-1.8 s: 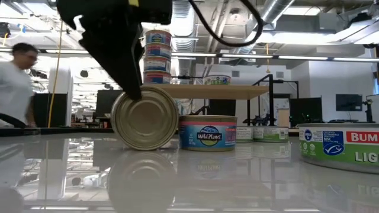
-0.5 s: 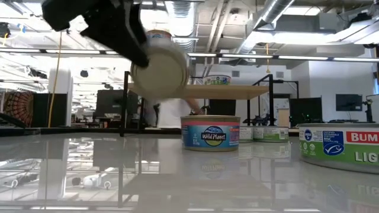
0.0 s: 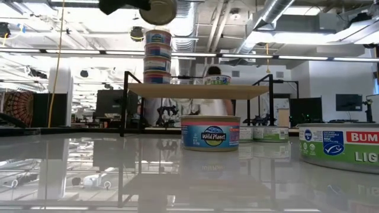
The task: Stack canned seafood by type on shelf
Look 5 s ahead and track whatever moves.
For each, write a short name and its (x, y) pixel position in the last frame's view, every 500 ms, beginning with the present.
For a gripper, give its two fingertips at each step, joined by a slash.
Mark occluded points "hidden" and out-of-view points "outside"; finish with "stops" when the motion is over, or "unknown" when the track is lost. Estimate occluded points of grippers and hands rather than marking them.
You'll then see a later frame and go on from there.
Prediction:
blue and pink salmon can: (158, 8) (131, 1) (150, 9) (155, 14) (157, 19) (159, 23) stops
robot's left gripper: outside/(148, 8) outside outside/(142, 7) (149, 12)/(144, 21) (157, 18)/(152, 27) (156, 18)/(150, 28) (154, 19)/(147, 29) (156, 18)/(149, 27) (158, 18)/(151, 28) stops
robot's right gripper: outside (229, 28)/(231, 25) (240, 21)/(244, 26) (237, 17)/(243, 20) (230, 20)/(235, 24) (230, 17)/(235, 21) (230, 16)/(235, 20) (229, 13)/(234, 18) stops

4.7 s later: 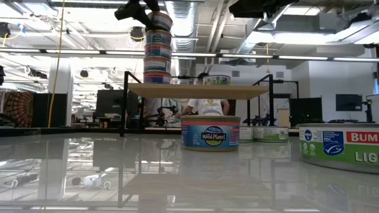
robot's left gripper: (159, 18)/(152, 28) (158, 19)/(151, 28) (153, 19)/(146, 29) (151, 22)/(142, 31) (154, 22)/(144, 32) (156, 23)/(147, 32) (155, 24)/(145, 33) (156, 25)/(145, 34) (154, 18)/(145, 28) outside/(151, 9) outside
robot's right gripper: (229, 11)/(234, 17) (229, 10)/(233, 15) (229, 10)/(233, 16) (229, 10)/(233, 15) (229, 9)/(233, 14) (229, 9)/(233, 15) (229, 9)/(233, 15) (229, 9)/(233, 15) (229, 9)/(233, 15) (232, 9)/(236, 15) (243, 4)/(243, 14)

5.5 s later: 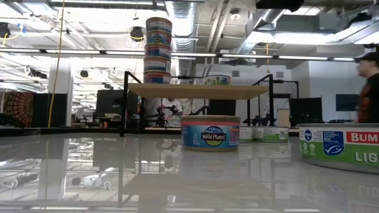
robot's left gripper: outside outside (182, 21)/(173, 12) (214, 67)/(210, 62) (206, 100)/(206, 95) (181, 122)/(191, 113) (177, 124)/(186, 116) (178, 116)/(188, 109) (182, 109)/(193, 102) (185, 113)/(196, 106) (186, 118)/(198, 111)
robot's right gripper: outside/(256, 7) (267, 10)/(263, 22) (278, 5)/(270, 21) (285, 16)/(276, 30) (293, 7)/(282, 24) (270, 15)/(266, 30) (269, 13)/(265, 28) (268, 4)/(264, 21) outside/(264, 11) outside/(264, 9) outside/(264, 7)

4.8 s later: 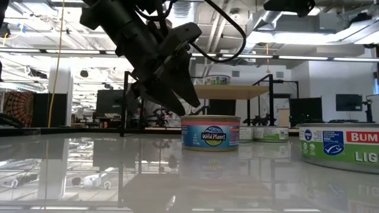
blue and pink salmon can: (210, 133) (217, 133) (218, 134) (209, 131) (191, 118) (172, 119) (175, 120) (179, 120) (178, 120) (178, 119) (181, 74)
robot's left gripper: (185, 114)/(197, 107) (187, 129)/(199, 123) (190, 132)/(194, 129) (178, 142)/(178, 142) (174, 145)/(174, 145) (177, 124)/(177, 124) (185, 51)/(187, 45) (187, 73)/(197, 63) (174, 102)/(183, 107) (171, 108)/(178, 112) (174, 102)/(178, 105)
robot's right gripper: outside/(264, 8) outside/(264, 7) outside/(264, 8) outside/(265, 7) outside/(226, 0) (221, 28)/(213, 30) outside outside outside outside outside

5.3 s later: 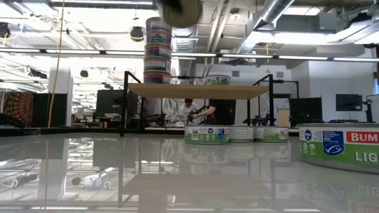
blue and pink salmon can: (179, 6) hidden hidden hidden hidden (150, 0) (155, 5) stops
robot's left gripper: (176, 4)/(181, 9) outside outside outside outside outside outside/(155, 6) (153, 8)/(151, 16) (156, 4)/(153, 13) (155, 2)/(152, 12) (154, 4)/(150, 15)
robot's right gripper: outside (267, 10)/(264, 12) (256, 5)/(257, 6) (258, 0)/(261, 3) (253, 15)/(258, 15) (250, 17)/(254, 19) (251, 15)/(255, 18) stops

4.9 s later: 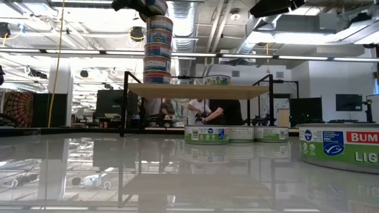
blue and pink salmon can: (153, 6) (154, 6) (154, 6) (154, 7) (154, 7) (157, 8) (159, 10) (160, 11) (160, 12) hidden hidden
robot's left gripper: (154, 4)/(150, 14) (155, 4)/(150, 15) (157, 2)/(151, 13) (156, 2)/(150, 13) (155, 2)/(150, 13) (153, 4)/(149, 14) (153, 4)/(148, 15) outside (185, 44)/(181, 47) (218, 95)/(223, 99) (197, 122)/(205, 122)
robot's right gripper: (250, 13)/(254, 17) (250, 13)/(254, 16) (250, 12)/(254, 15) (250, 12)/(254, 15) (249, 12)/(254, 15) (249, 11)/(254, 15) (249, 11)/(254, 15) (252, 11)/(255, 15) (268, 24)/(267, 33) (309, 18)/(299, 31) (328, 2)/(312, 20)

